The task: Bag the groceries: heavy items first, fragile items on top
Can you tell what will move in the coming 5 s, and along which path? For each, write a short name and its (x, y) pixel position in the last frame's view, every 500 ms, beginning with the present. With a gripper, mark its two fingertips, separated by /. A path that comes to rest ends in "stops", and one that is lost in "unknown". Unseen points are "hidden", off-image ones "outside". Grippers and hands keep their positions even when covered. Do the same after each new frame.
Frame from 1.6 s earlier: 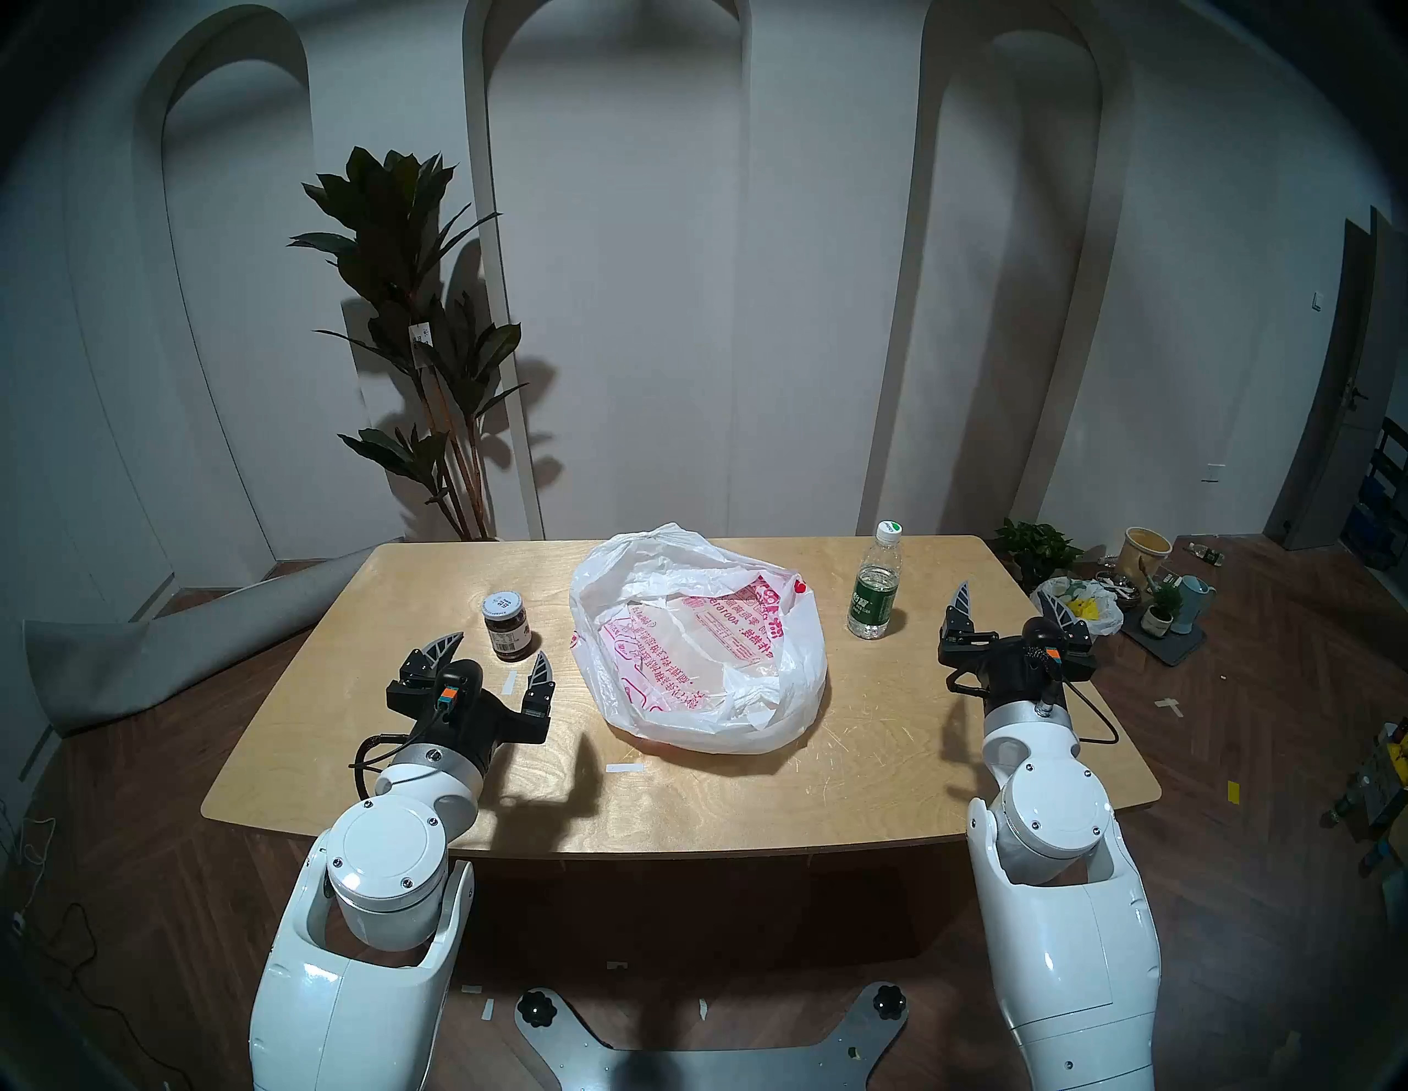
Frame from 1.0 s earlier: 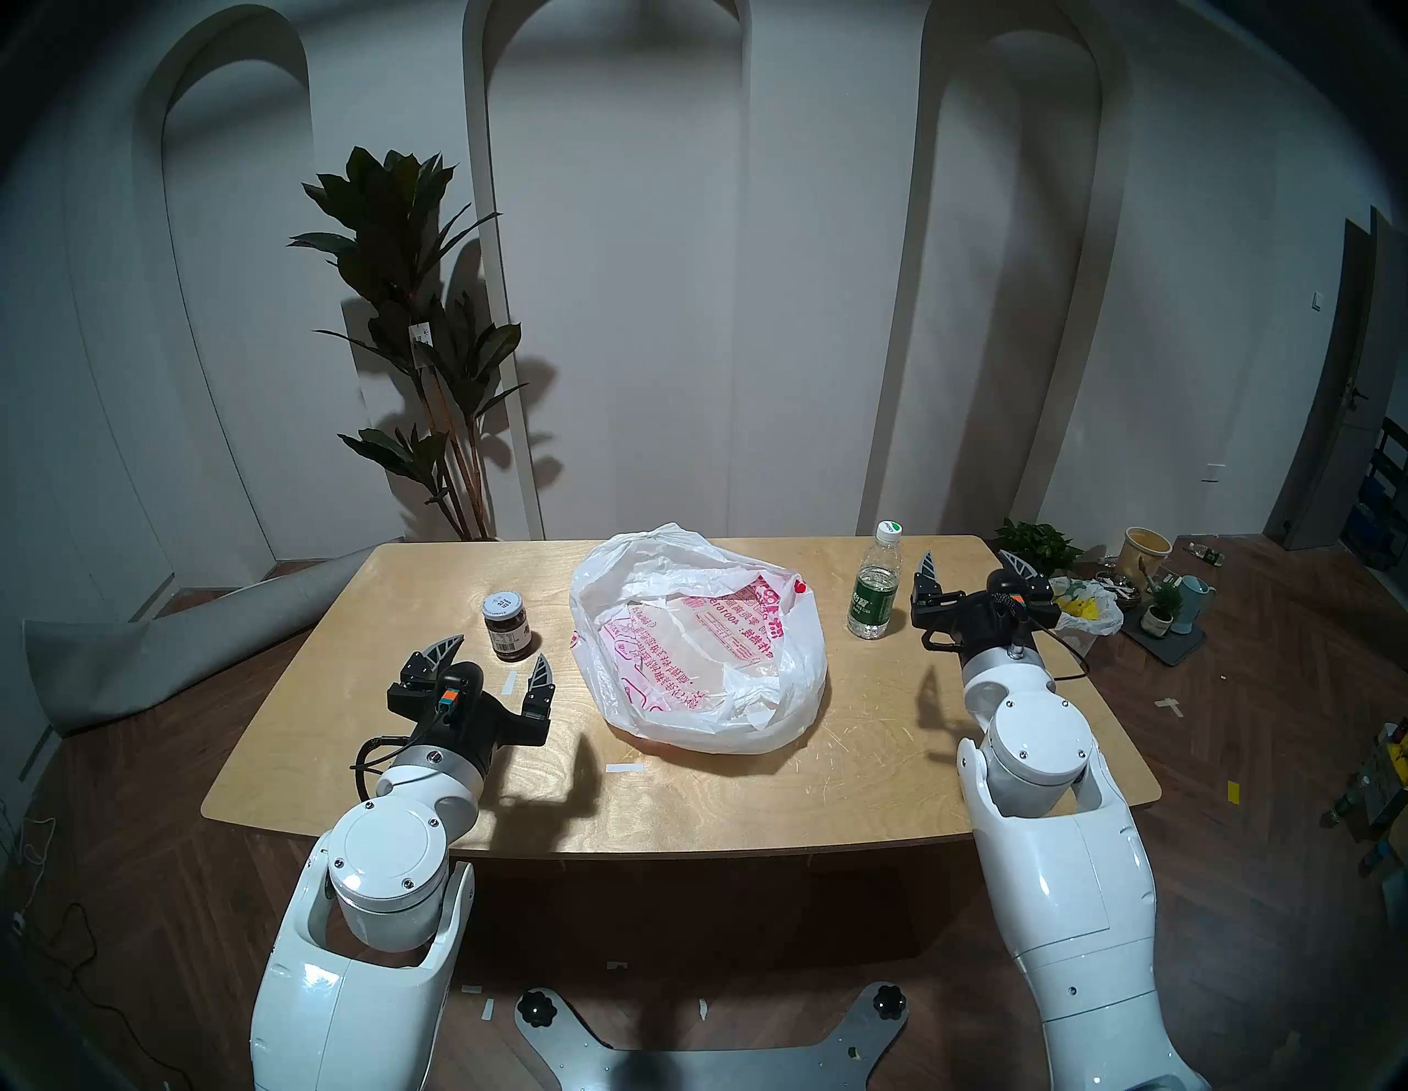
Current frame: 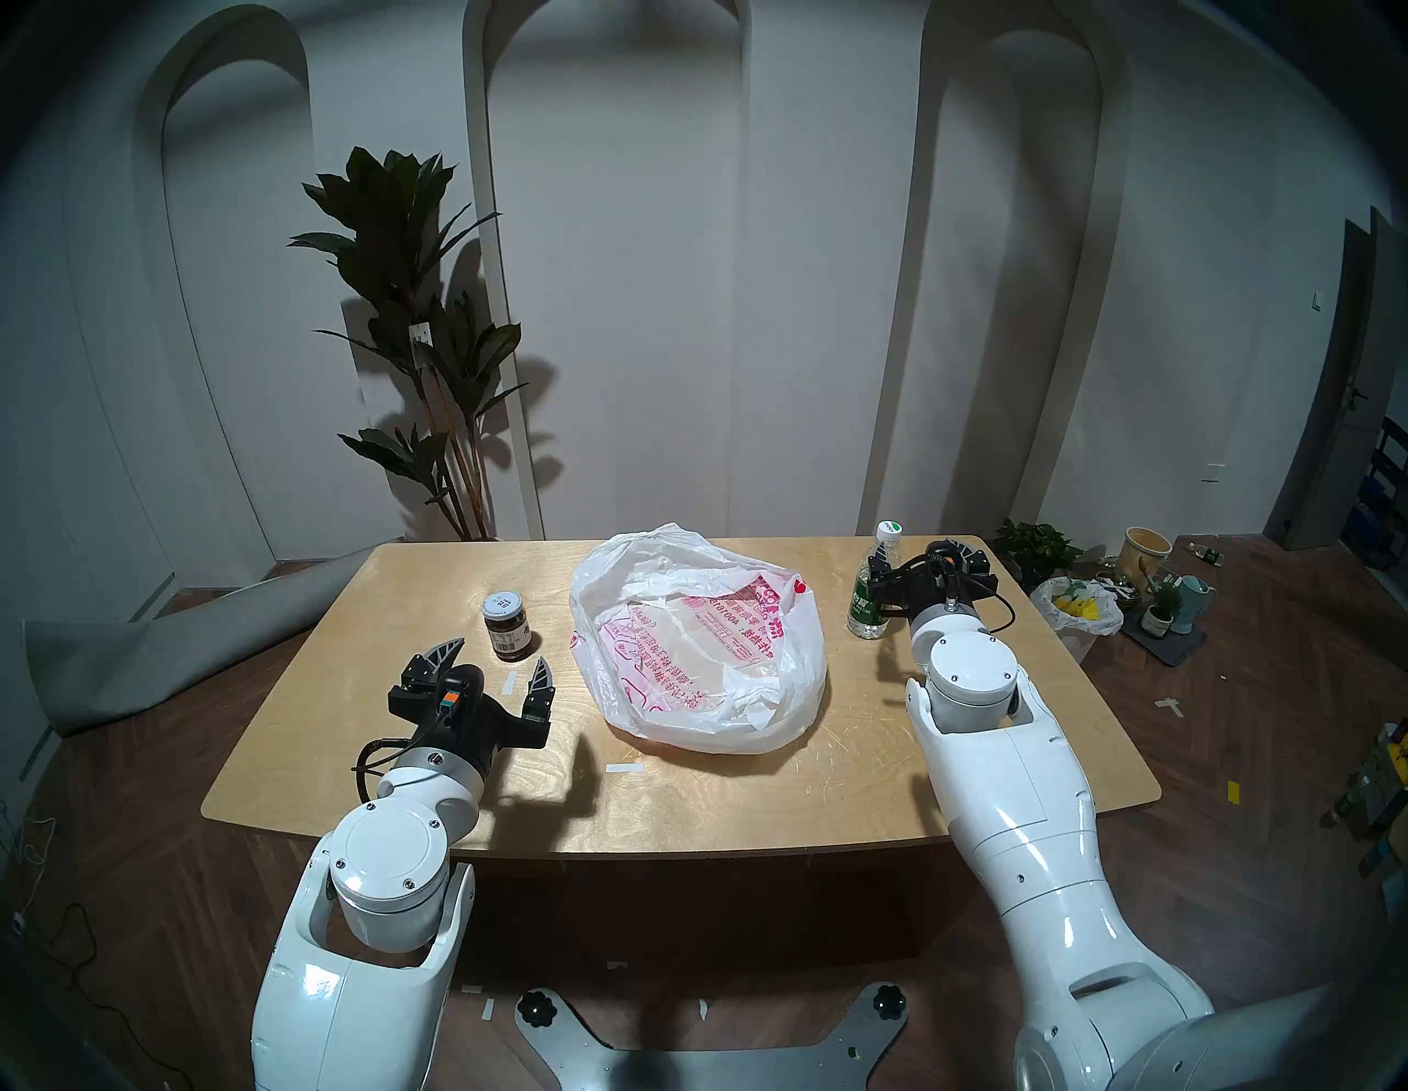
clear water bottle with green label: (876, 583) (876, 583) (876, 583) (865, 560) (847, 523) (796, 473) (759, 497) (736, 551) (729, 578) (736, 586) (739, 587)
robot's right gripper: (937, 537)/(877, 541) (913, 531)/(856, 536) (898, 533)/(844, 540) (875, 525)/(856, 527) (866, 492)/(847, 493) (797, 413)/(776, 414) (758, 449)/(738, 451) (729, 495)/(709, 498) (729, 539)/(710, 543) (739, 535)/(713, 542) (760, 461)/(702, 467)

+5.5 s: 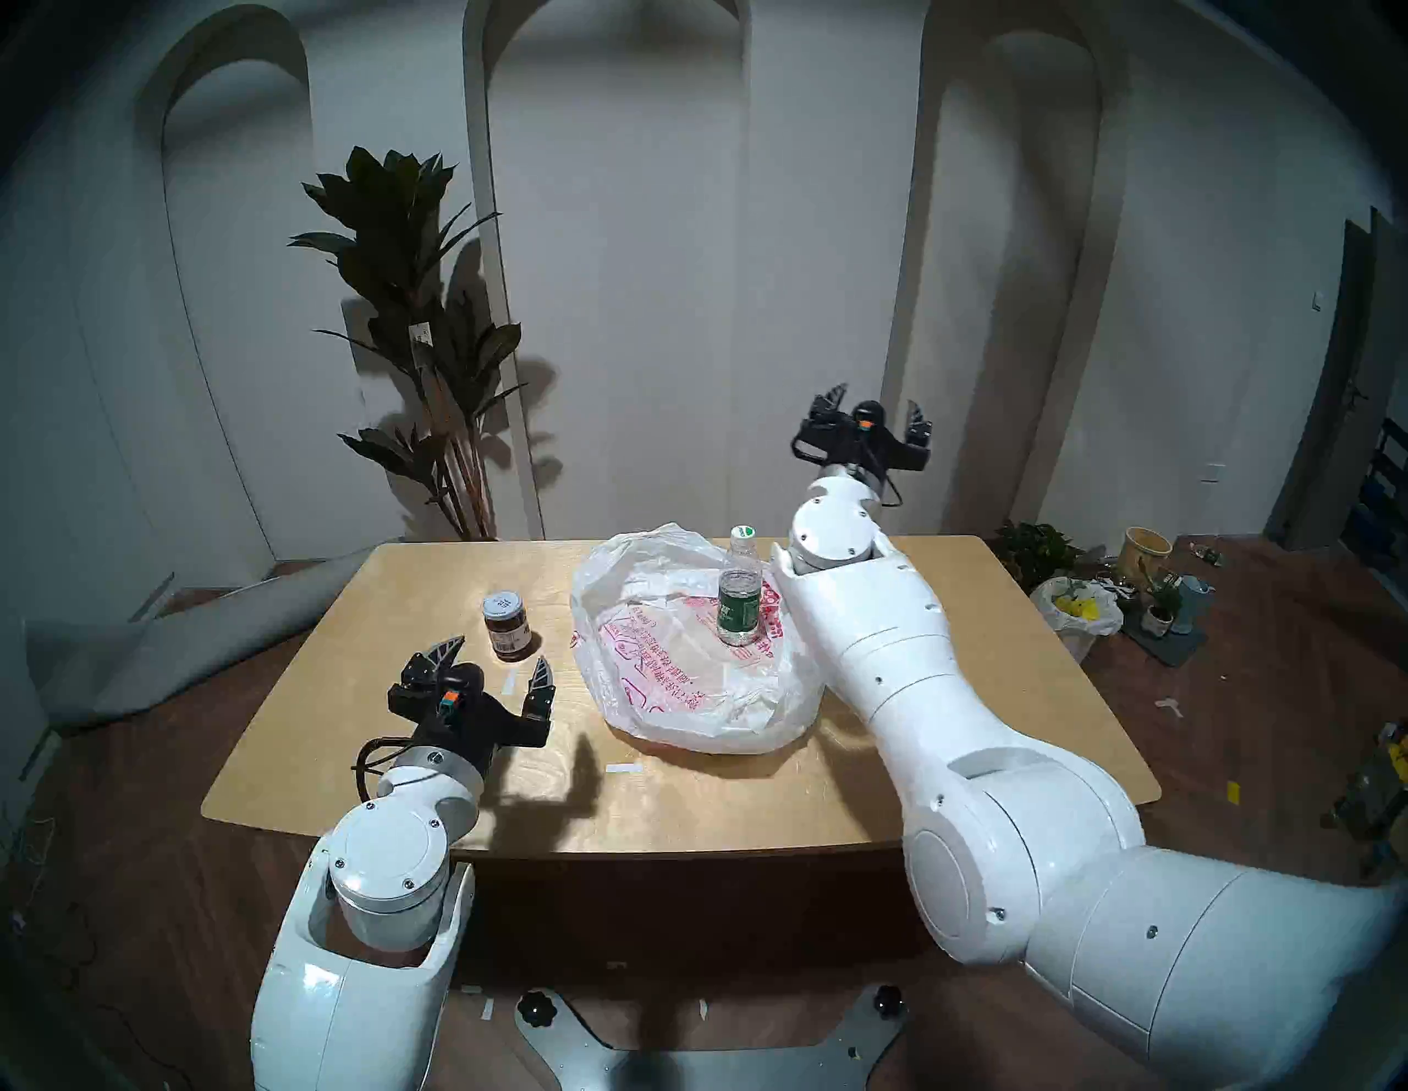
robot's left gripper: (461, 642)/(534, 660) (462, 644)/(534, 662) (463, 643)/(534, 661) (444, 606)/(516, 624) (453, 601)/(520, 618) (463, 627)/(524, 637) (467, 616)/(525, 622) (471, 602)/(526, 609) (488, 597)/(541, 606) (493, 601)/(543, 610) (482, 596)/(531, 601)
robot's right gripper: (903, 398)/(842, 383) (1034, 492)/(975, 473) (1083, 542)/(1020, 528) (1059, 540)/(993, 534) (1045, 536)/(976, 537) (1050, 538)/(977, 545) (1022, 583)/(954, 591) (976, 614)/(916, 621) (958, 636)/(905, 642) (952, 657)/(906, 660) (951, 660)/(907, 662)

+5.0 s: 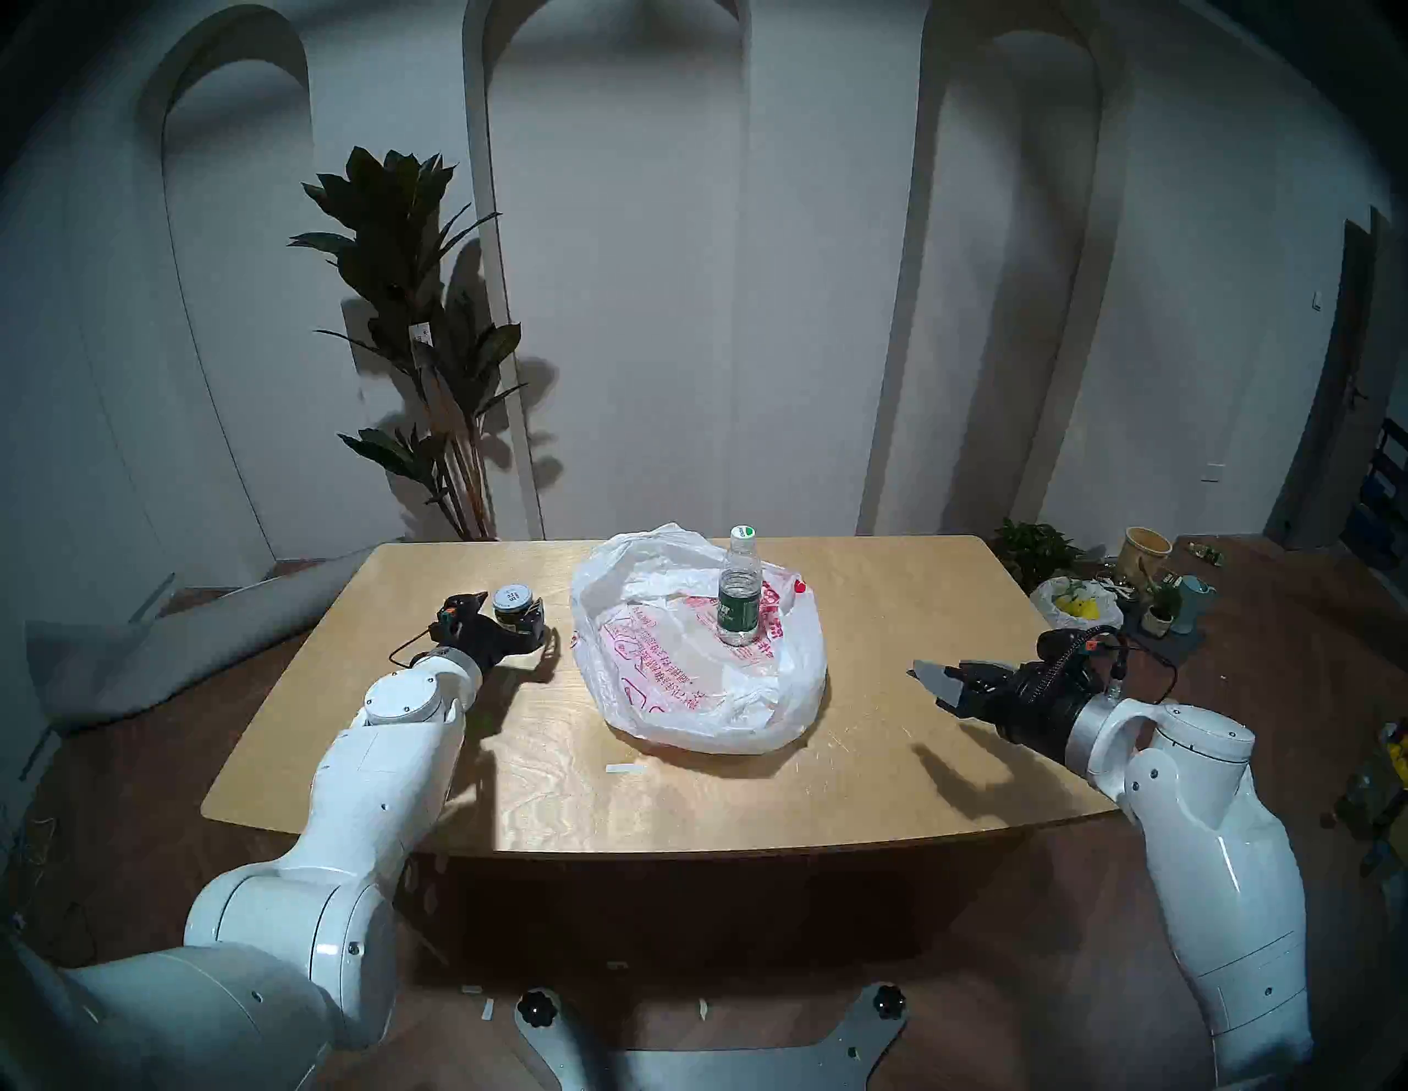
small dark jar with white lid: (517, 618) (506, 614) (499, 598) (561, 554) (584, 540) (617, 563) (656, 596) (694, 629) (700, 645) stops
robot's left gripper: (482, 596)/(531, 601) (485, 591)/(525, 592) (487, 574)/(511, 575) (552, 527)/(575, 536) (579, 490)/(601, 503) (642, 542)/(661, 551) (716, 564)/(735, 575) (709, 612)/(728, 625) (703, 622)/(722, 636) (695, 595)/(736, 626) (633, 472)/(680, 500)

